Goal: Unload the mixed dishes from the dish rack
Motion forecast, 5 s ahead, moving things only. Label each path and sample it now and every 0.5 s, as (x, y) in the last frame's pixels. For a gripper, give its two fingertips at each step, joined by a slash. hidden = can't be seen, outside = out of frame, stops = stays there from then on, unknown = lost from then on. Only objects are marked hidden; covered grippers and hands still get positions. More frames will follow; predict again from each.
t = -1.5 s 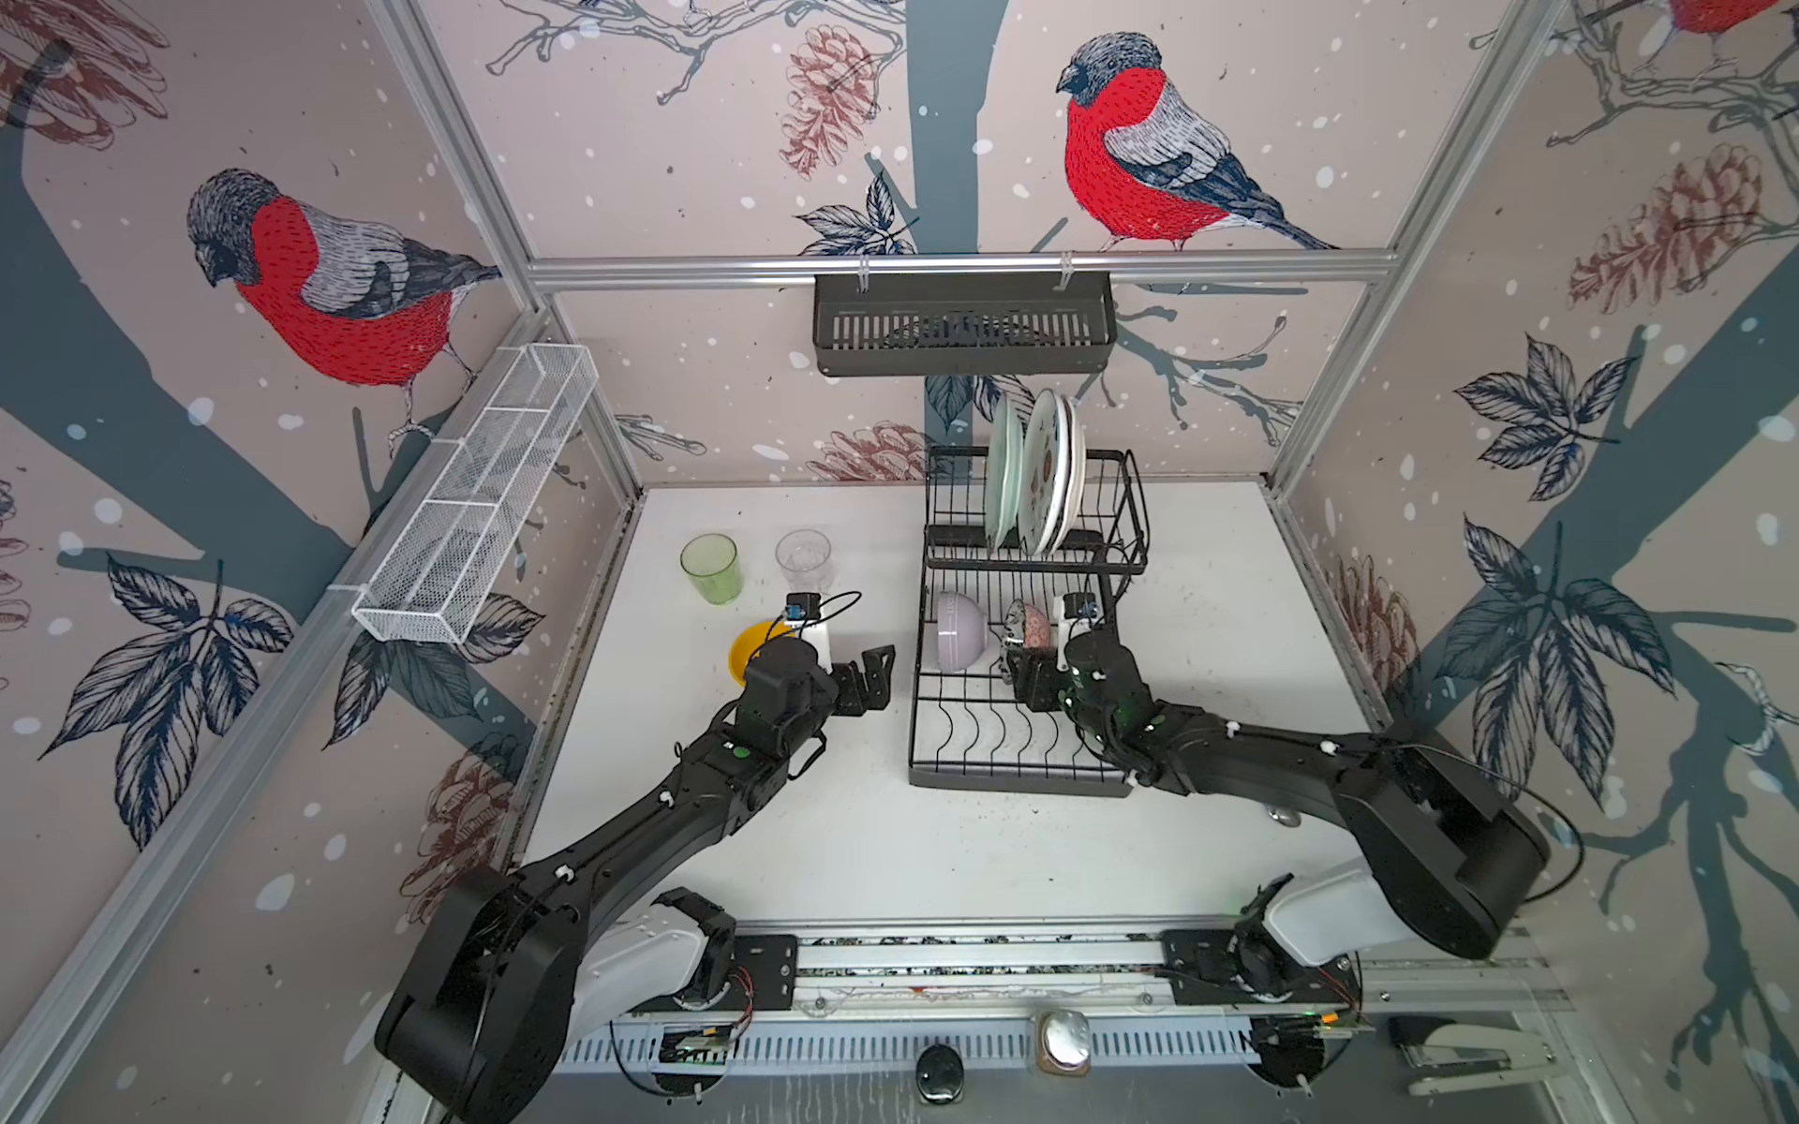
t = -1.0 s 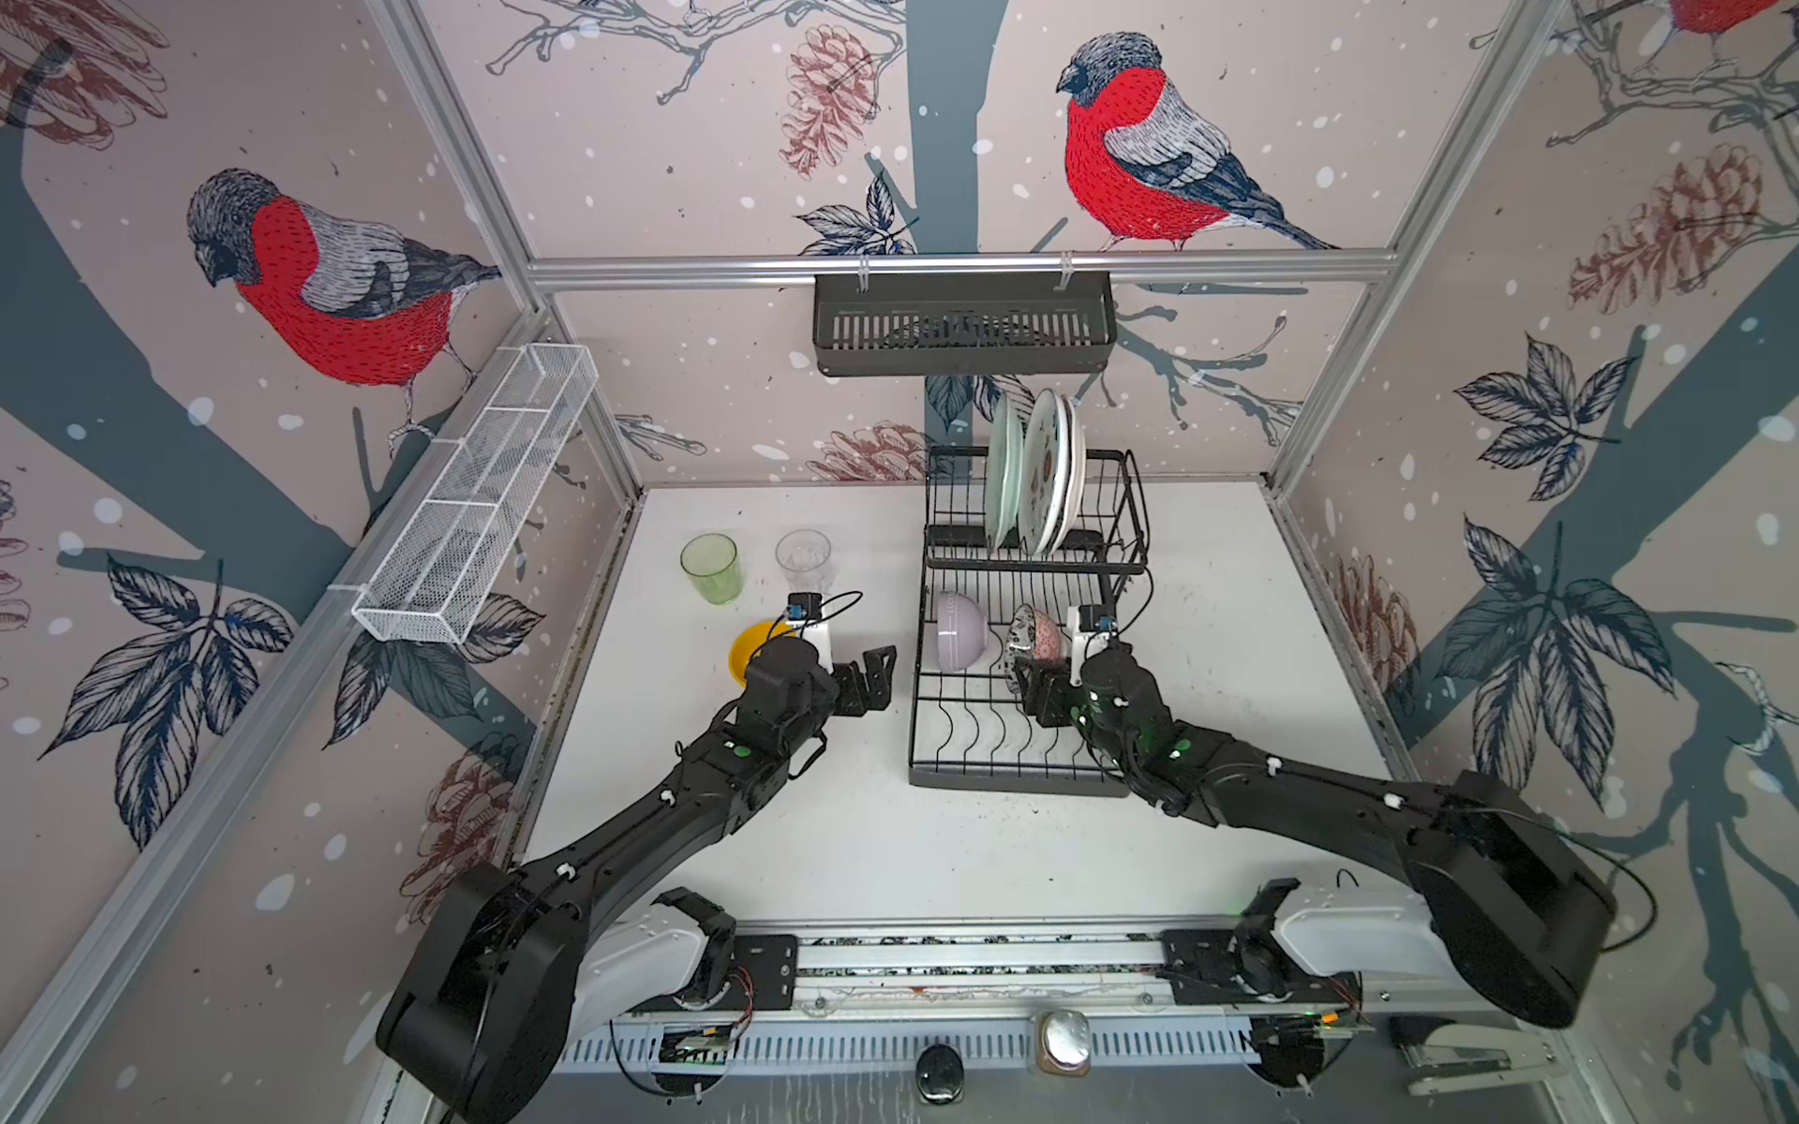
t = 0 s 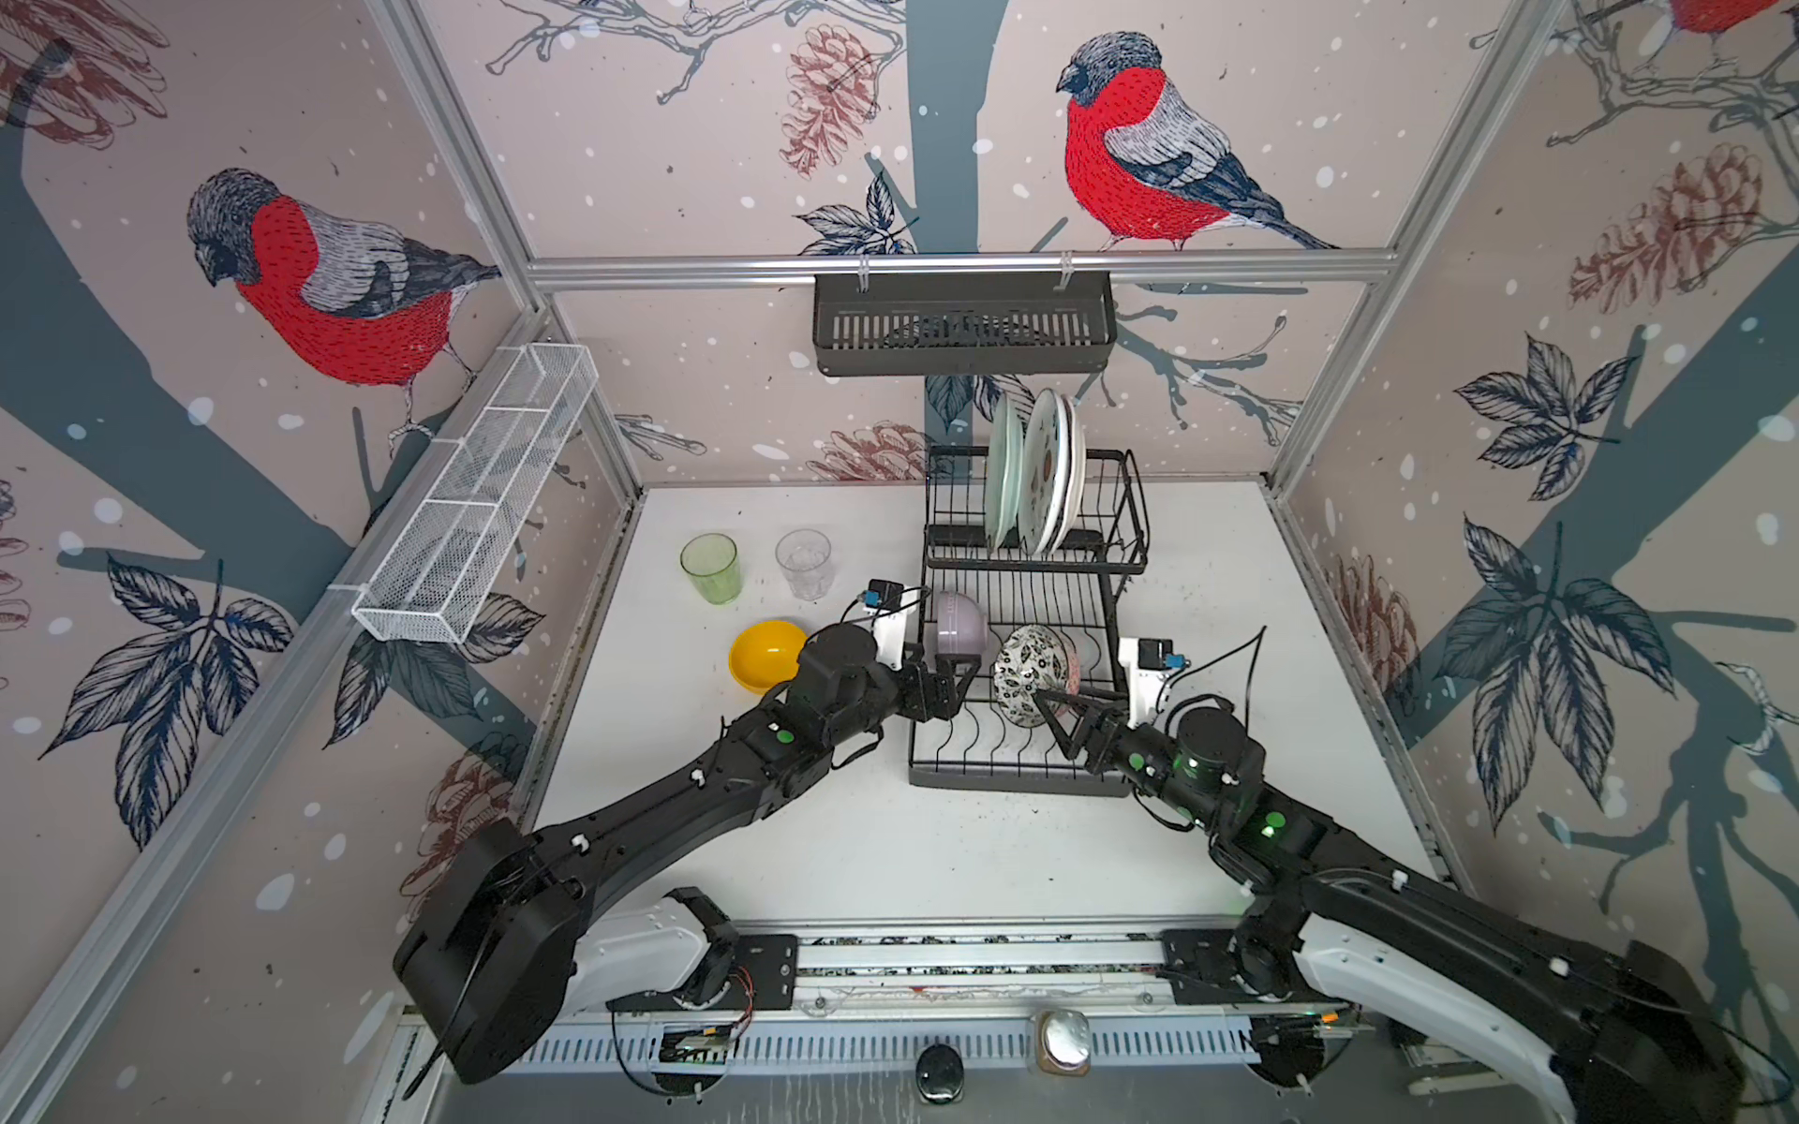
black-and-white patterned bowl: (1037, 672) (1032, 679) (1027, 687) (1024, 690) (1010, 690) (926, 657) (813, 628) (773, 632) stops
left gripper: (978, 660)/(964, 705) (995, 665)/(979, 703) (1011, 671)/(995, 700) (1009, 675)/(998, 694) (988, 680)/(981, 693) (904, 659)/(899, 670) (795, 636)/(794, 648) (757, 637)/(757, 648) (755, 640)/(755, 651) (766, 621)/(759, 653) (807, 614)/(795, 665)
right gripper: (1034, 694)/(1046, 700) (1034, 700)/(1044, 707) (1034, 707)/(1043, 715) (1029, 708)/(1043, 731) (1029, 702)/(1052, 750) (1048, 689)/(1072, 753) (1058, 683)/(1079, 746) (1054, 683)/(1077, 744) stops

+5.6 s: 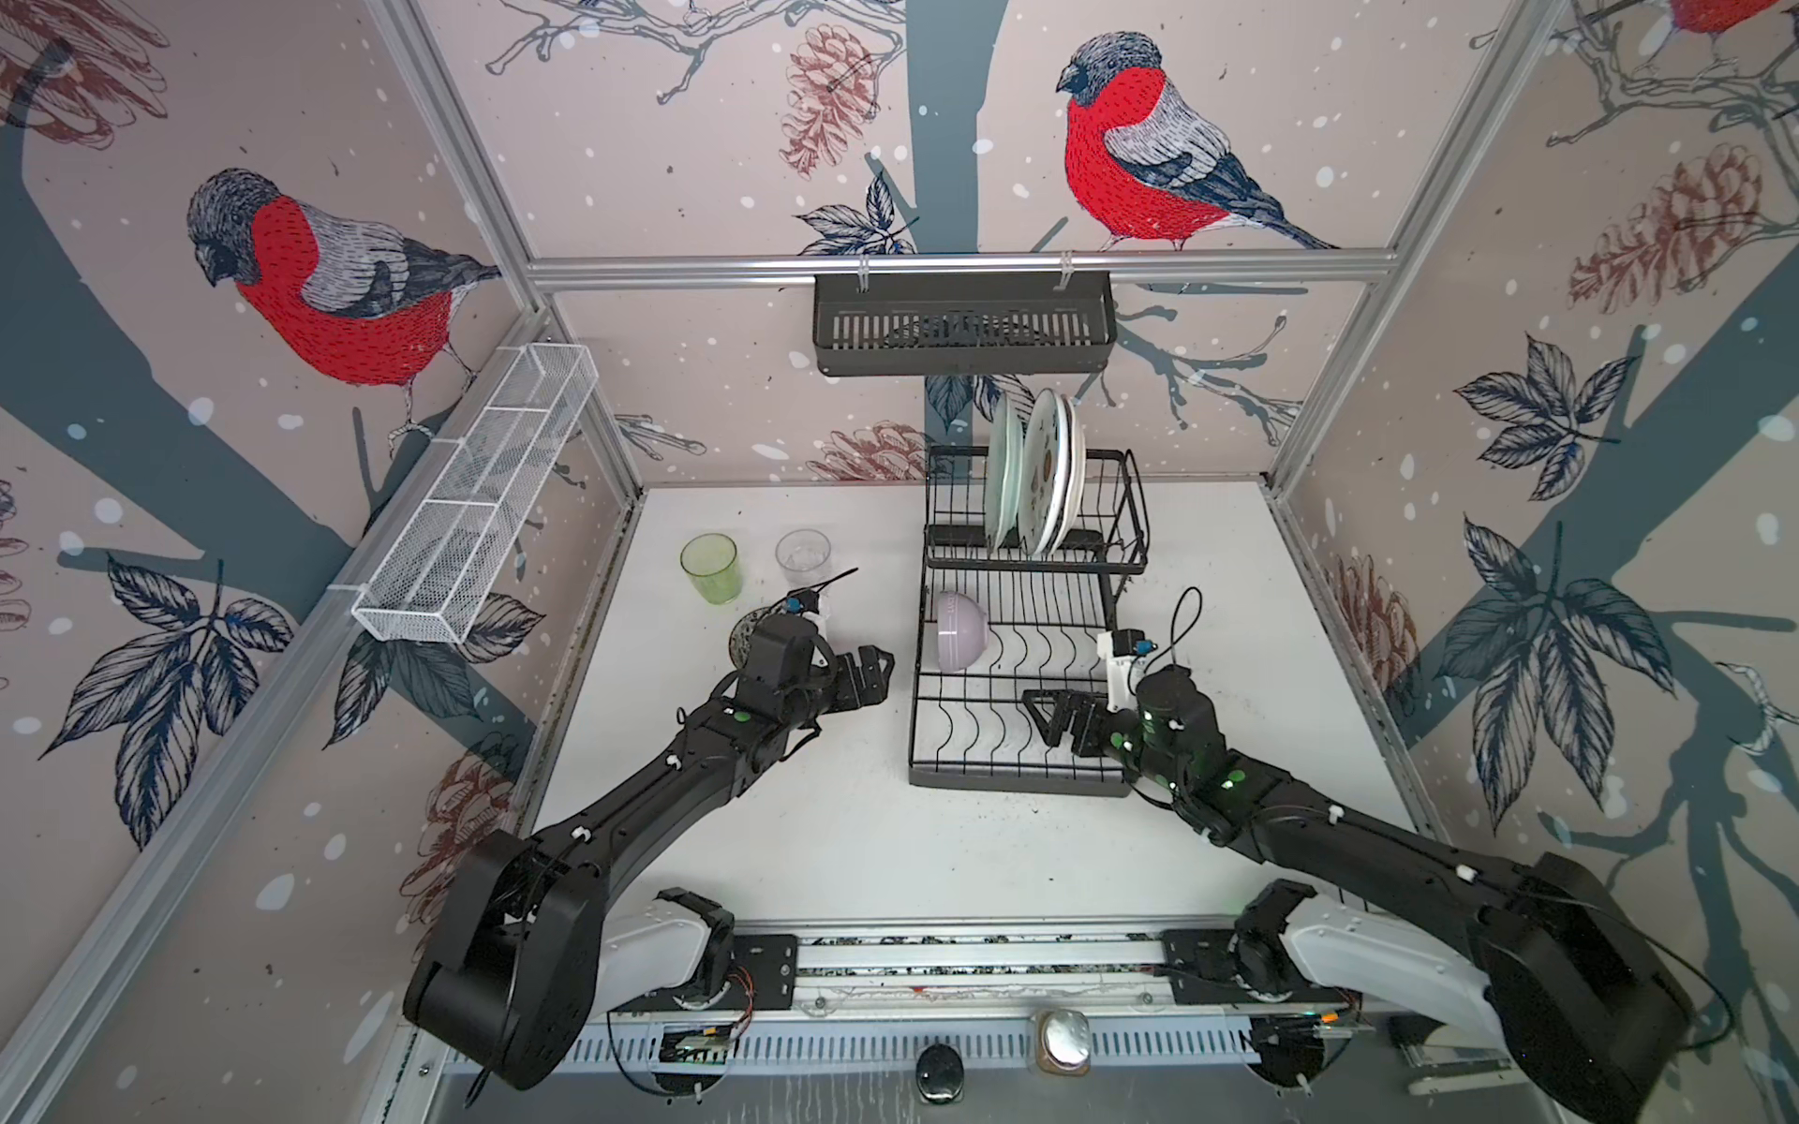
lavender bowl: (959, 629) (959, 629) (959, 629) (959, 629) (956, 627) (953, 624) (954, 626) (960, 632) (979, 641) (1007, 655) (1016, 664)
left gripper: (891, 652)/(885, 694) (898, 682)/(884, 730) (894, 688)/(877, 739) (894, 688)/(877, 739) (894, 688)/(877, 739) (894, 690)/(877, 740) (894, 691)/(877, 742) (894, 691)/(877, 742) (893, 691)/(877, 741) (893, 687)/(879, 738) (921, 674)/(907, 724)
right gripper: (1023, 691)/(1048, 745) (987, 677)/(1006, 727) (950, 661)/(965, 709) (935, 648)/(946, 693) (930, 641)/(942, 682) (932, 641)/(942, 673) (933, 648)/(943, 664) (937, 653)/(948, 661) (953, 657)/(964, 666) (979, 669)/(991, 678) (995, 679)/(1007, 690)

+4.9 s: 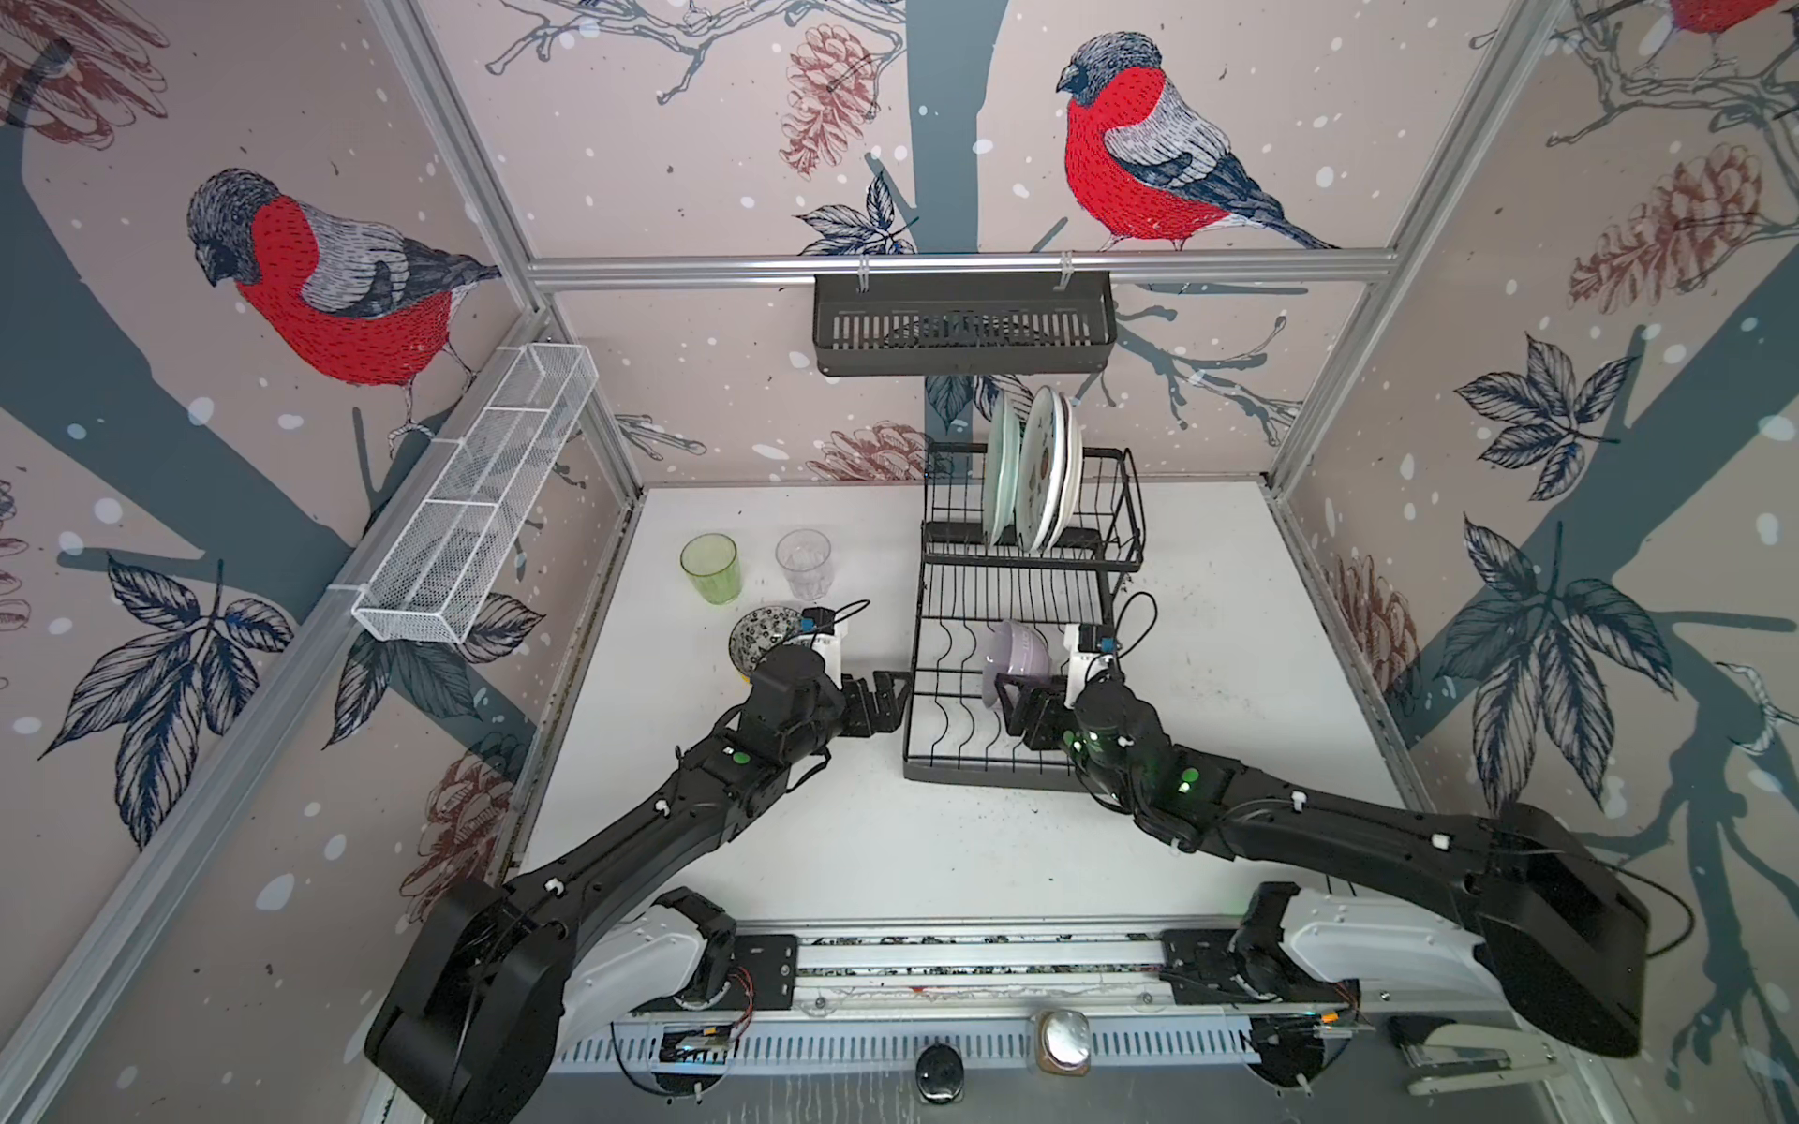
lavender bowl: (1018, 663) (1009, 667) (1001, 672) (997, 673) (995, 677) (987, 675) (978, 673) (970, 672) (891, 645) (804, 624) (770, 623)
left gripper: (914, 674)/(899, 725) (951, 672)/(936, 721) (989, 669)/(973, 717) (990, 670)/(974, 710) (992, 677)/(981, 694) (976, 675)/(967, 692) (960, 673)/(953, 690) (944, 672)/(939, 688) (867, 654)/(866, 668) (784, 636)/(784, 650) (751, 629)/(751, 643)
right gripper: (995, 677)/(1006, 688) (996, 684)/(1008, 694) (998, 691)/(1009, 700) (997, 695)/(1011, 713) (1006, 697)/(1034, 750) (1001, 695)/(1032, 750) (995, 693)/(1029, 750) (989, 691)/(1026, 750) (992, 685)/(1024, 743) (1000, 679)/(1031, 734) (1007, 677)/(1038, 730)

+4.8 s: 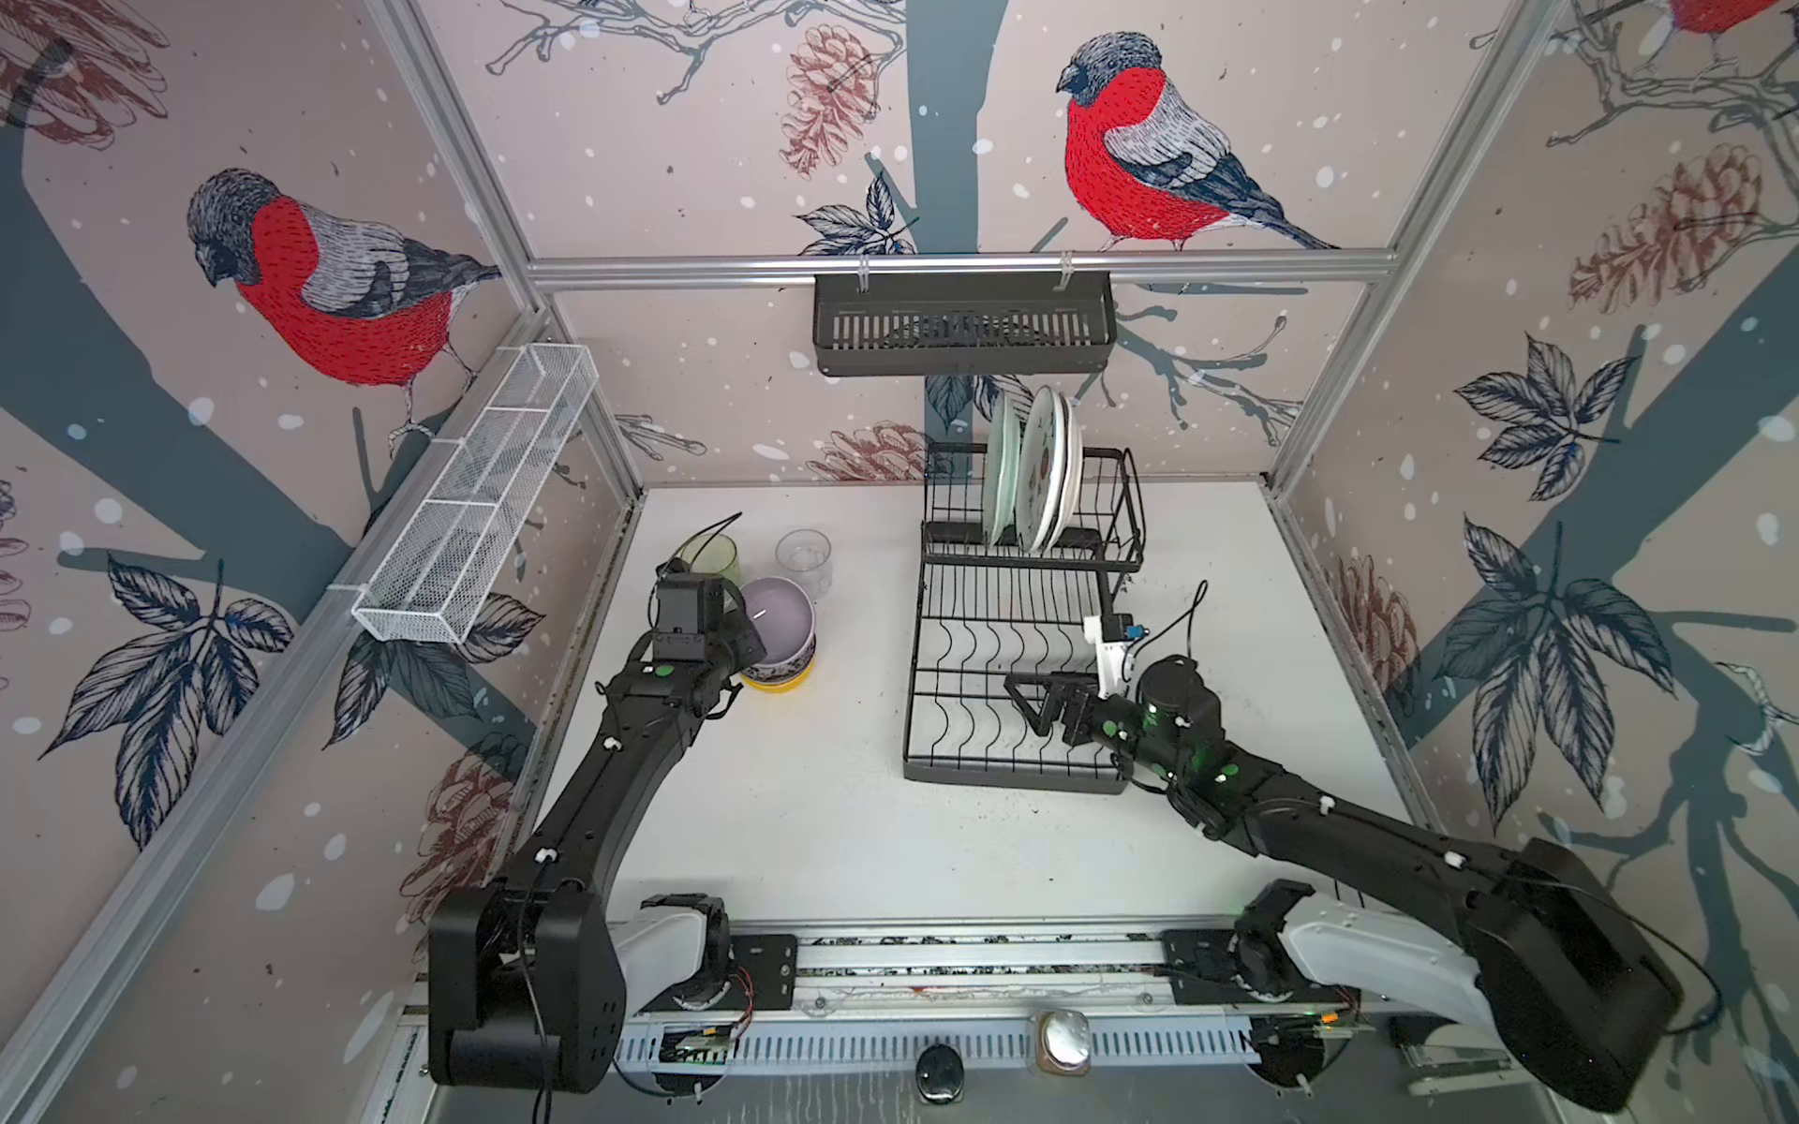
left gripper: (751, 629)/(751, 643) (753, 629)/(753, 643) (755, 629)/(755, 645) (765, 608)/(765, 640) (821, 572)/(821, 625) (915, 556)/(910, 609) (984, 528)/(969, 581) (1008, 507)/(995, 542) (1007, 493)/(999, 512) (1010, 484)/(1001, 499) (1013, 477)/(1005, 491)
right gripper: (1006, 677)/(1037, 731) (1008, 677)/(1039, 729) (1009, 676)/(1040, 726) (1010, 669)/(1042, 720) (1022, 659)/(1054, 714) (1054, 664)/(1079, 722) (1073, 670)/(1094, 731) (1078, 675)/(1098, 735) (1081, 679)/(1101, 740) stops

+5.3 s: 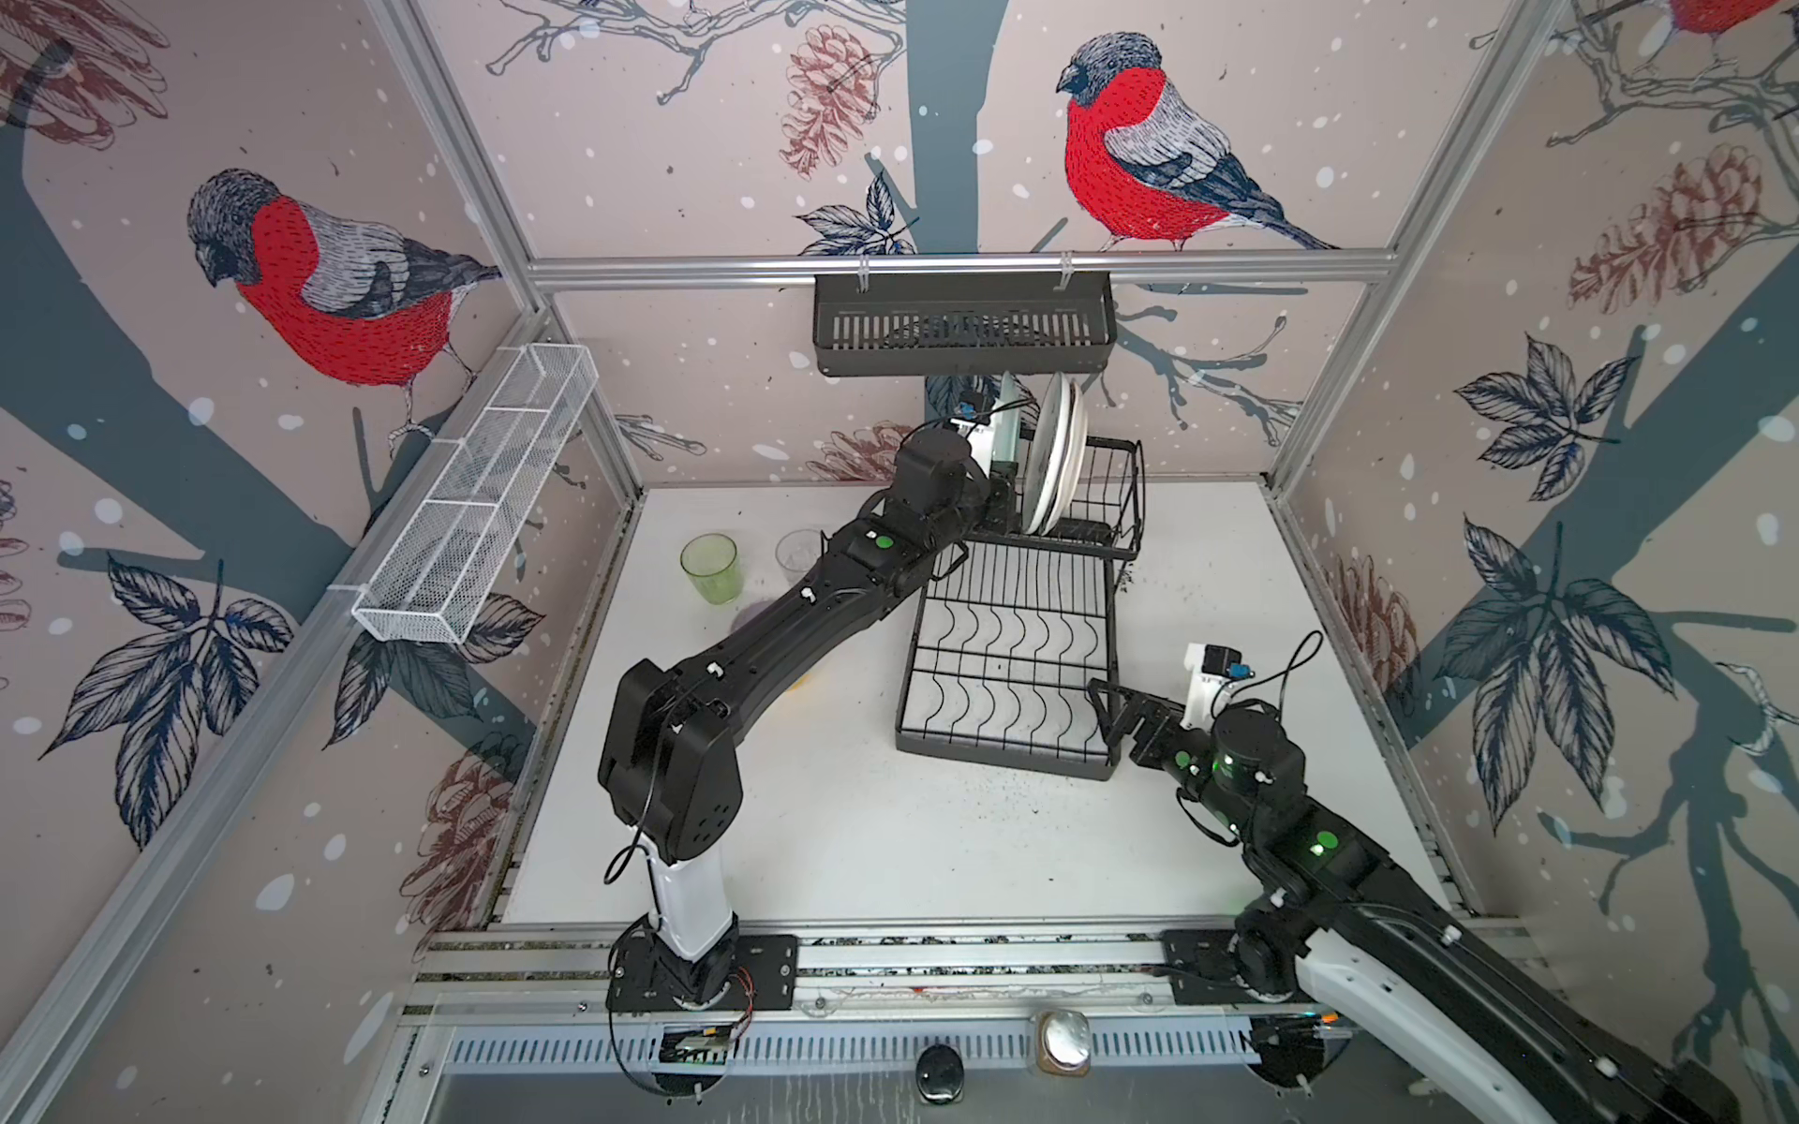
mint green flower plate: (1003, 436) (995, 432) (983, 427) (977, 424) (971, 429) (966, 459) (962, 513) (966, 584) (994, 640) (1021, 655) (1048, 678)
left gripper: (1015, 472)/(1006, 486) (1005, 466)/(994, 477) (993, 457)/(981, 464) (985, 451)/(974, 457) (982, 445)/(970, 451) (977, 467)/(963, 472) (973, 520)/(959, 523) (980, 590)/(966, 591) (1004, 664)/(990, 658) (1028, 686)/(1015, 676) (1055, 709)/(1044, 698)
right gripper: (1091, 683)/(1110, 745) (1093, 683)/(1111, 745) (1097, 683)/(1113, 745) (1101, 681)/(1115, 745) (1103, 677)/(1117, 742) (1102, 672)/(1119, 735) (1099, 668)/(1119, 730) (1104, 662)/(1123, 723) (1117, 651)/(1139, 714) stops

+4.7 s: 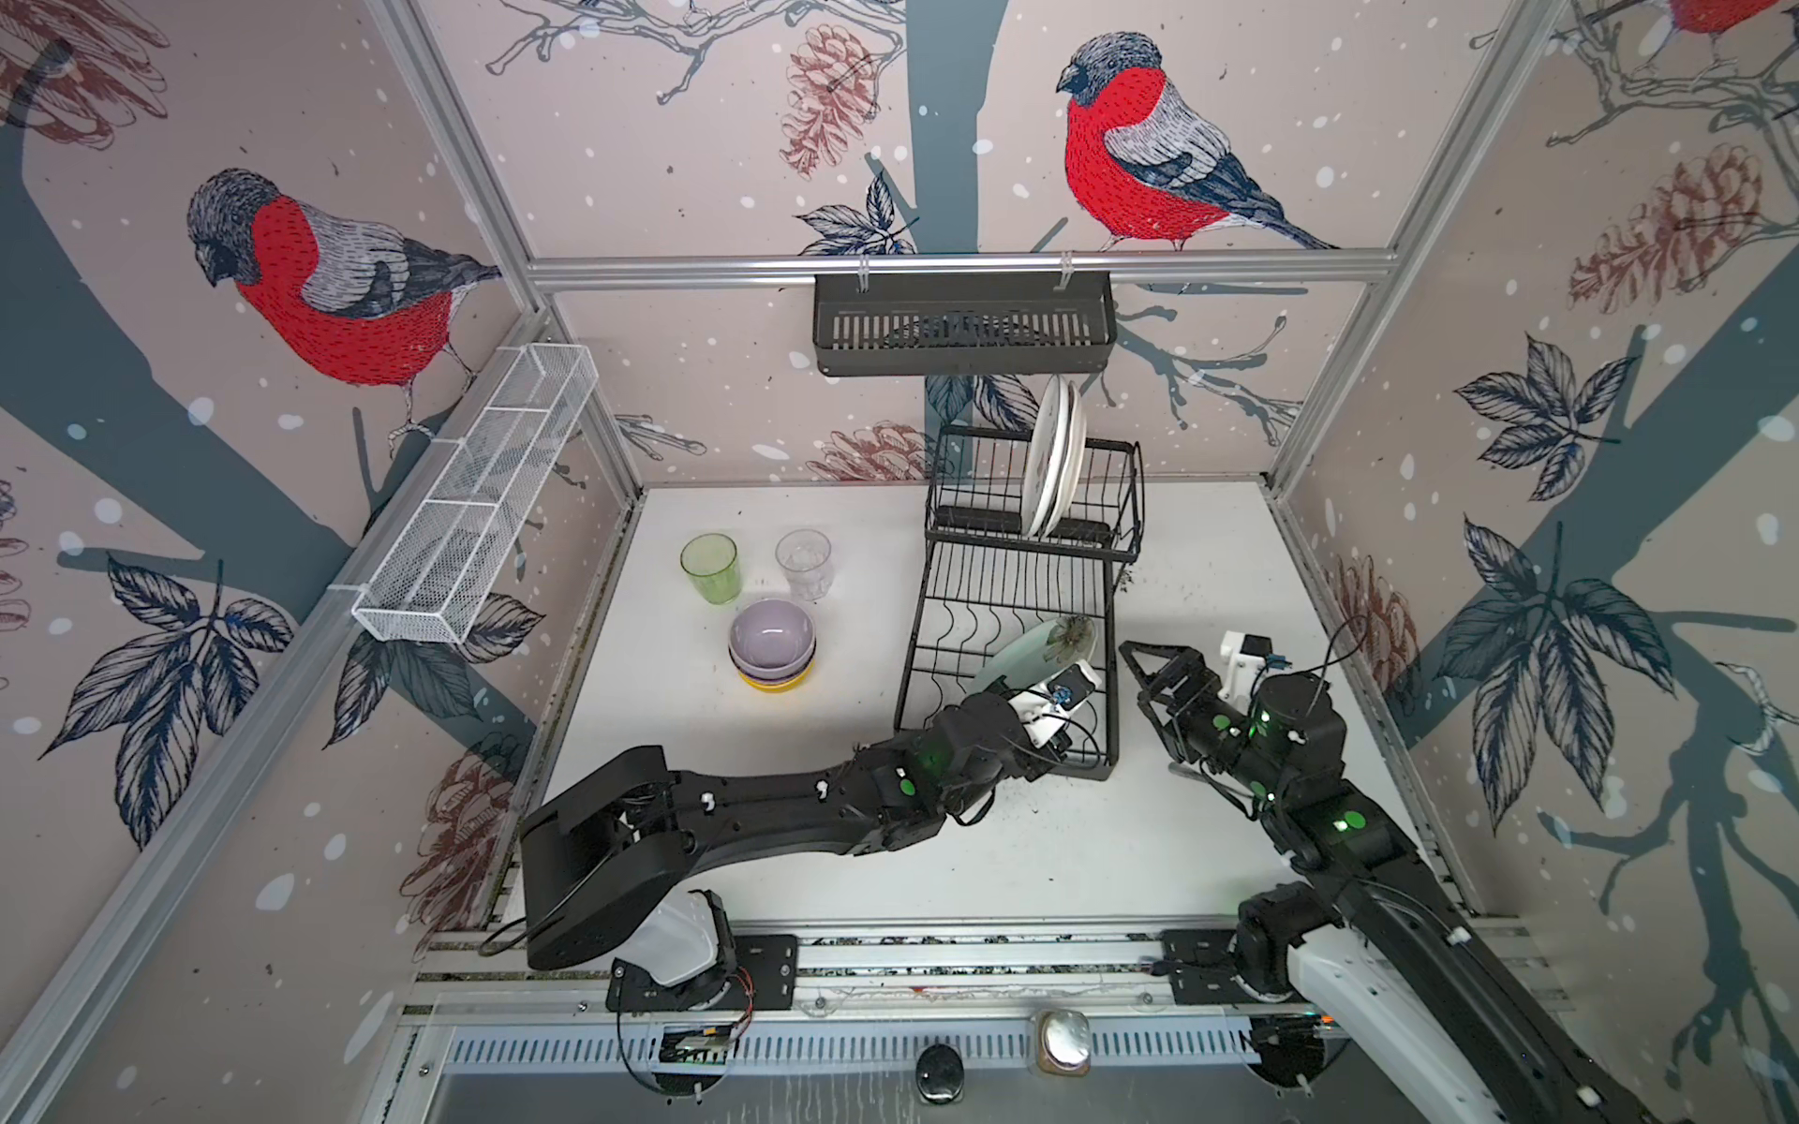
mint green flower plate: (1029, 666) (1064, 689) (1075, 690) (1074, 682) (1082, 674) (1101, 667) (1156, 660) (1212, 665) (1229, 674) (1213, 680) (1206, 685)
left gripper: (1037, 691)/(1026, 680) (1070, 724)/(1059, 713) (1086, 740)/(1081, 726) (1090, 744)/(1089, 730) (1095, 746)/(1086, 701) (1091, 747)/(1070, 672) (1048, 743)/(1010, 674) (1021, 735)/(974, 671) stops
right gripper: (1121, 643)/(1150, 705) (1121, 646)/(1154, 712) (1124, 660)/(1155, 716) (1127, 674)/(1151, 708) (1136, 676)/(1154, 698) (1155, 675)/(1168, 691) (1209, 677)/(1219, 691) (1262, 686)/(1270, 698) (1277, 695)/(1286, 706) (1261, 694)/(1269, 706) (1246, 684)/(1257, 705)

